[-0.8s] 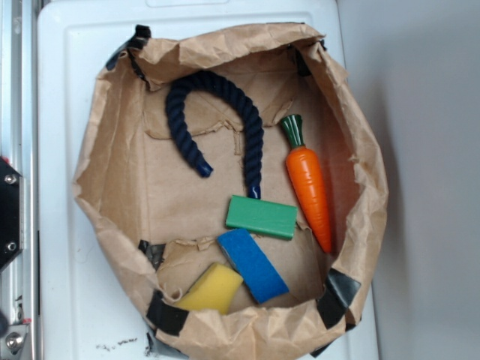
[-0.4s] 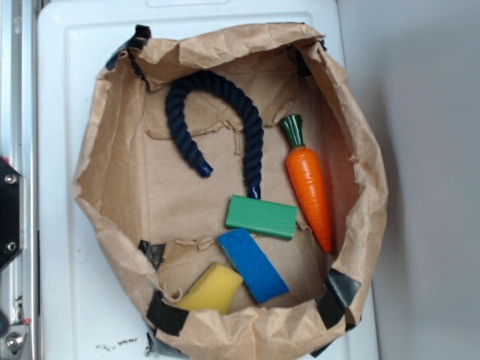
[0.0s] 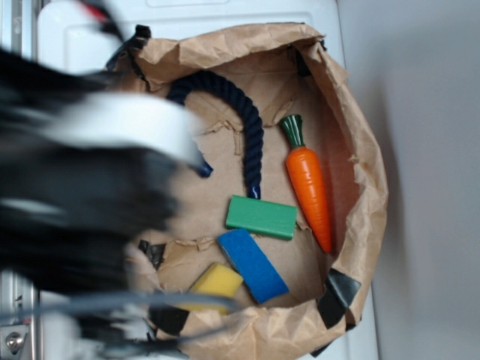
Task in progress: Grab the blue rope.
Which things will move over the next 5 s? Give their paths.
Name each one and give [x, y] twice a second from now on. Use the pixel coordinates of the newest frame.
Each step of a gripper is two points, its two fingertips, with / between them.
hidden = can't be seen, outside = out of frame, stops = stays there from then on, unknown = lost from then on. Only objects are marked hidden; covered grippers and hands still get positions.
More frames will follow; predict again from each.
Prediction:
robot's right gripper: [103, 188]/[104, 296] [234, 224]/[227, 323] [235, 224]/[228, 323] [246, 156]/[215, 239] [224, 138]/[189, 212] [223, 150]/[187, 213] [223, 149]/[187, 212] [234, 136]/[199, 197] [241, 107]/[203, 161] [215, 116]/[170, 166] [211, 131]/[165, 179]

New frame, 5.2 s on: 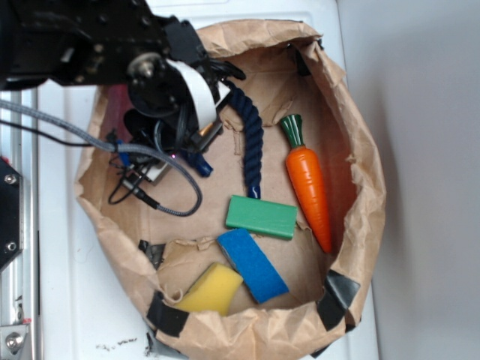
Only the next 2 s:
dark blue rope: [217, 122] [220, 123] [233, 126] [234, 126] [237, 123]
robot's right gripper: [212, 133]/[167, 180] [227, 154]/[186, 199] [237, 164]/[209, 198] [230, 173]/[214, 194] [231, 172]/[215, 192]

